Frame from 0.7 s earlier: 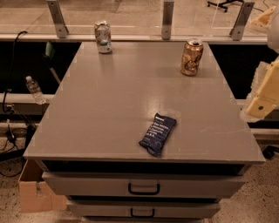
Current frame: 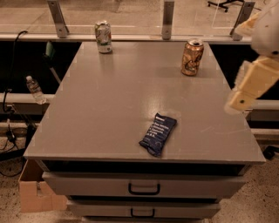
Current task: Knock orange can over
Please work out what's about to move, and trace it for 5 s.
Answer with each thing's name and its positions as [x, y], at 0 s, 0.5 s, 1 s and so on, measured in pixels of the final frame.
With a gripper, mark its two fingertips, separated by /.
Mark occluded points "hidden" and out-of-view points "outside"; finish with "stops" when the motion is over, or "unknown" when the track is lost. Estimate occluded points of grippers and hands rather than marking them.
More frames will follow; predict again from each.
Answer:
orange can: [192, 57] [192, 57] [192, 57] [192, 57] [192, 57] [190, 58] [188, 59] [186, 60] [184, 61] [179, 73] [170, 84]
robot gripper: [230, 109]/[236, 31] [217, 95]/[224, 36] [204, 81]/[213, 42] [192, 71]/[202, 44] [182, 65]/[192, 41] [180, 62]/[186, 47] [178, 62]/[182, 51] [178, 65]/[179, 52] [177, 68]/[176, 54] [176, 83]/[169, 68] [170, 96]/[159, 80]

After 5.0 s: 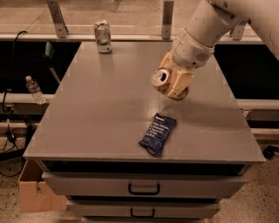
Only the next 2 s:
orange can: [170, 84] [163, 95] [138, 97] [113, 94] [107, 89]
robot gripper: [170, 96]/[159, 80] [165, 109]/[151, 90] [167, 118]/[141, 84] [171, 122]/[136, 72] [175, 117]/[144, 67]

